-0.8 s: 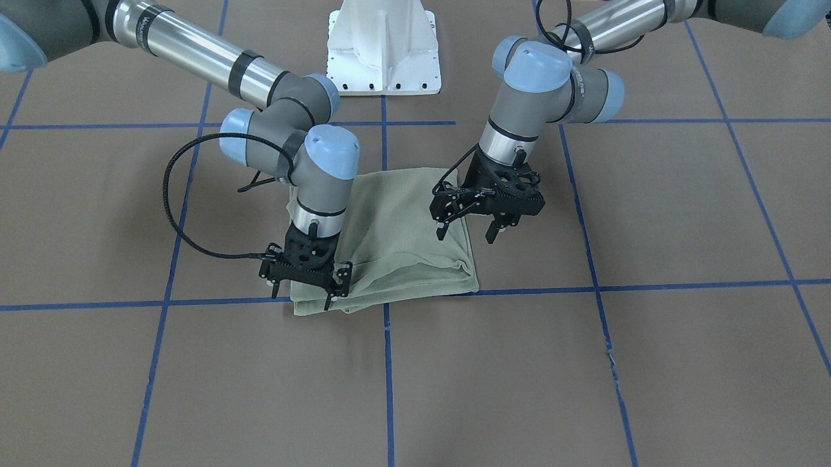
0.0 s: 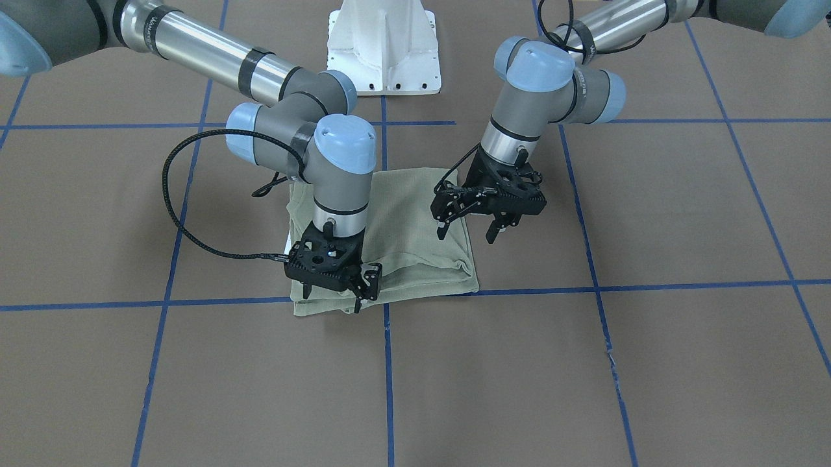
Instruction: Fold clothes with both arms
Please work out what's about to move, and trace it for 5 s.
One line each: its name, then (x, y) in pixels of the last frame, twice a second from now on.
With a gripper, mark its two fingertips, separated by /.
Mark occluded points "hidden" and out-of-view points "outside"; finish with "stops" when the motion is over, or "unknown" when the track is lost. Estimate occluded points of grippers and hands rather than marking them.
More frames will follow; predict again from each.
robot's left gripper: (487, 242)/(442, 237) (487, 242)/(442, 237) (487, 242)/(442, 238) (487, 242)/(443, 238) (488, 242)/(443, 238) (489, 245)/(446, 243) (475, 268)/(445, 271) (468, 278)/(447, 281) (471, 279)/(452, 282) (467, 280)/(458, 282) (475, 290)/(474, 290)
robot's right gripper: (356, 310)/(308, 296) (362, 297)/(329, 286) (357, 294)/(342, 289) (345, 297)/(344, 296) (324, 306)/(324, 305) (345, 307)/(316, 298) (363, 294)/(312, 283) stops

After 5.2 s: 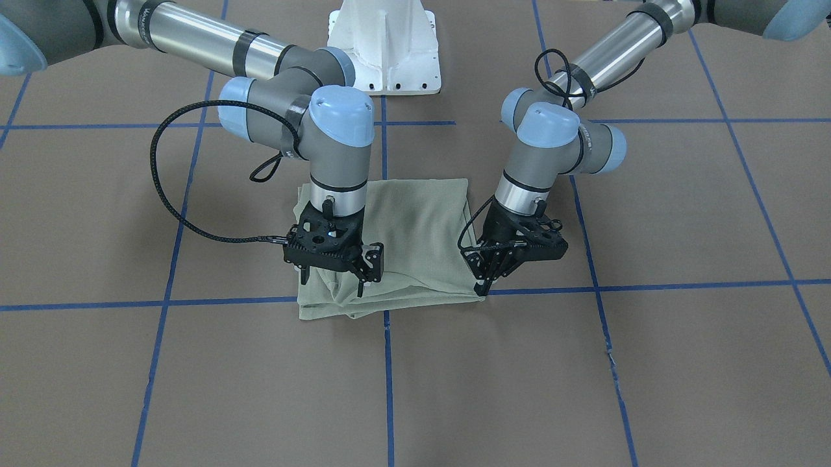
robot's left gripper: (480, 294)/(479, 294) (485, 295)/(480, 295) (545, 271)/(506, 266) (686, 233)/(629, 221) outside/(805, 182) outside outside outside outside stops
robot's right gripper: (358, 294)/(307, 283) (356, 295)/(305, 284) (333, 297)/(279, 291) (172, 297)/(106, 305) outside outside outside outside stops

